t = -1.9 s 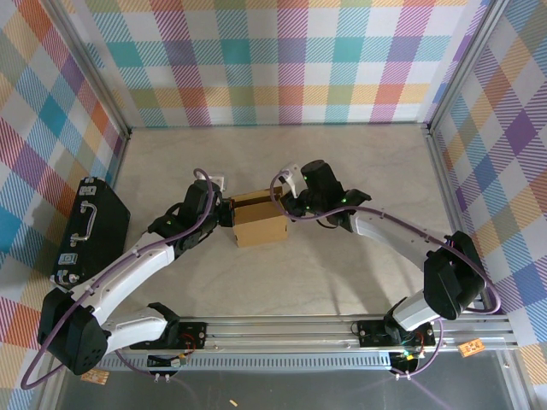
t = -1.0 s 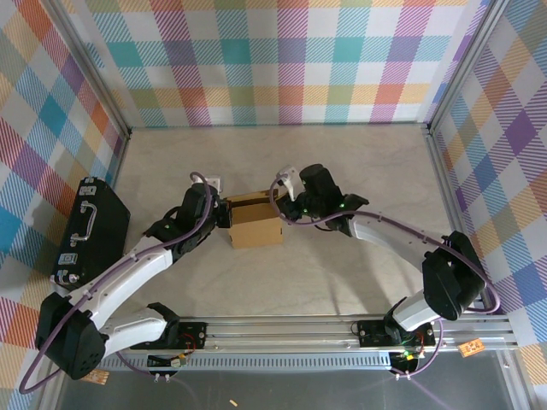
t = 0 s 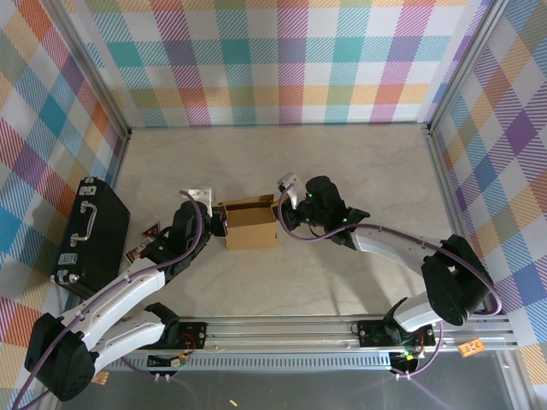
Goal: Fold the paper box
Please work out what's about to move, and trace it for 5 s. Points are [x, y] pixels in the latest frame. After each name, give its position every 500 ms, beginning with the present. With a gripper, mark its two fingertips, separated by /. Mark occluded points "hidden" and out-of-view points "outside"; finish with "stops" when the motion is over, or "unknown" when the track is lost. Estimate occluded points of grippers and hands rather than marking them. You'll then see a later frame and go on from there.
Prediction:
brown cardboard box: [250, 222] [248, 224] [248, 225] [248, 226] [248, 228] [247, 230] stops
robot's left gripper: [222, 208]/[223, 208] [220, 211]/[220, 211] [219, 213]/[219, 213] [219, 213]/[219, 213] [216, 217]/[222, 217] [213, 223]/[220, 223] [215, 225]/[220, 225] [217, 225]/[218, 225] [217, 227]/[223, 226] [215, 229]/[234, 226] [200, 219]/[225, 230]

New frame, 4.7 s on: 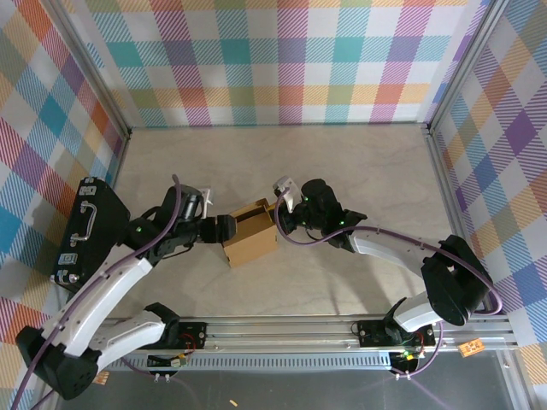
brown cardboard box: [248, 233] [248, 234] [248, 234] [248, 234] [246, 233] [254, 233] [257, 234] stops
robot's left gripper: [209, 225]/[232, 225] [211, 224]/[234, 239] [214, 234]/[240, 251] [215, 234]/[241, 252] [219, 222]/[244, 241] [231, 227]/[247, 242] [238, 230]/[249, 242] stops
robot's right gripper: [268, 211]/[268, 211] [268, 212]/[268, 211] [268, 212]/[268, 212] [268, 212]/[269, 212] [269, 212]/[269, 212] [274, 210]/[274, 209] [277, 210]/[278, 209] [279, 216]/[283, 212] [285, 209]/[298, 199] [280, 212]/[286, 206] [283, 213]/[284, 211]

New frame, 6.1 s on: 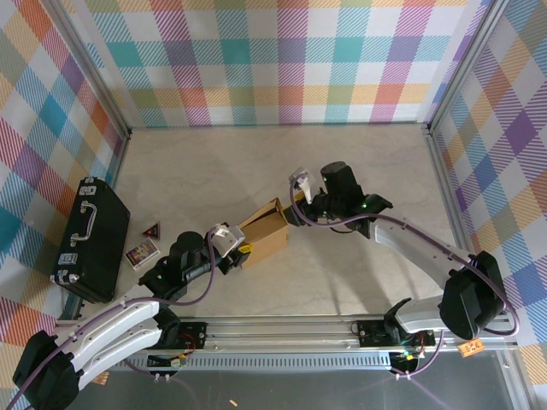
robot's right gripper: [282, 212]/[290, 204] [282, 209]/[283, 208] [282, 211]/[282, 211] [284, 214]/[284, 213] [283, 215]/[283, 215] [283, 216]/[283, 215] [285, 226]/[301, 208] [264, 179]/[278, 169] [267, 207]/[277, 201] stops

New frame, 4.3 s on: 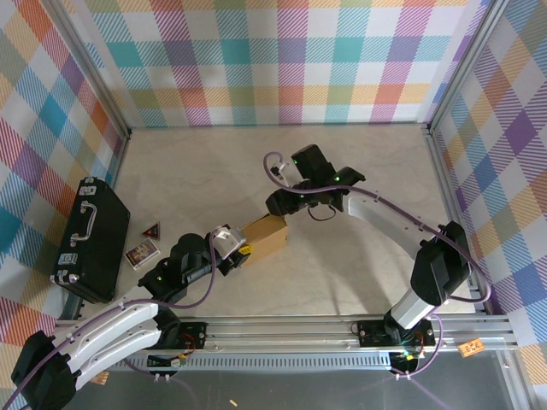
brown cardboard box: [260, 238] [260, 238] [260, 238] [267, 237] [273, 238] stops
robot's left gripper: [239, 232]/[249, 244] [238, 232]/[248, 244] [236, 232]/[248, 244] [247, 232]/[255, 246] [255, 230]/[261, 245] stops
robot's right gripper: [269, 209]/[278, 204] [269, 209]/[277, 205] [267, 208]/[276, 204] [277, 208]/[292, 188] [286, 239]/[281, 205] [278, 233]/[275, 200] [269, 229]/[267, 196] [261, 224]/[263, 192] [260, 225]/[262, 193] [263, 222]/[267, 189] [278, 210]/[292, 183]

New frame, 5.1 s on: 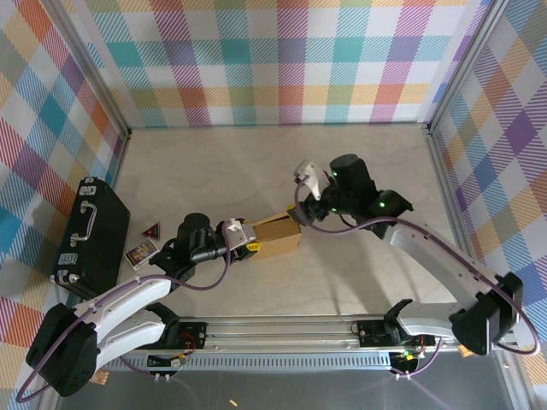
robot's right gripper: [289, 208]/[304, 186] [302, 221]/[306, 217] [302, 219]/[302, 219] [299, 219]/[299, 219] [296, 217]/[296, 216] [291, 212]/[291, 212] [289, 214]/[297, 208] [290, 210]/[304, 198] [301, 218]/[308, 211] [301, 207]/[302, 206] [300, 211]/[300, 211]

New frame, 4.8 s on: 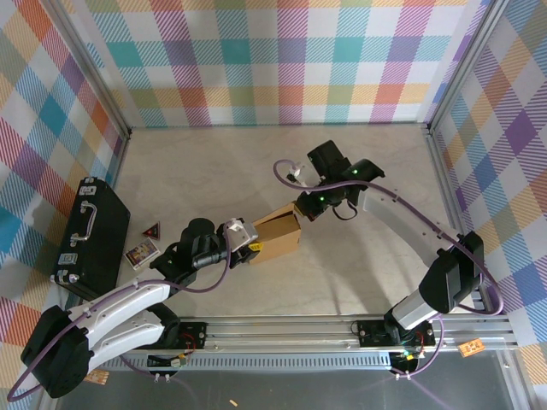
robot's right gripper: [300, 208]/[300, 208] [298, 210]/[299, 210] [297, 207]/[297, 207] [296, 206]/[296, 206] [296, 208]/[296, 208] [296, 211]/[297, 211] [296, 213]/[296, 213] [297, 216]/[297, 216] [296, 228]/[302, 223] [300, 206]/[317, 199] [290, 203]/[306, 203]

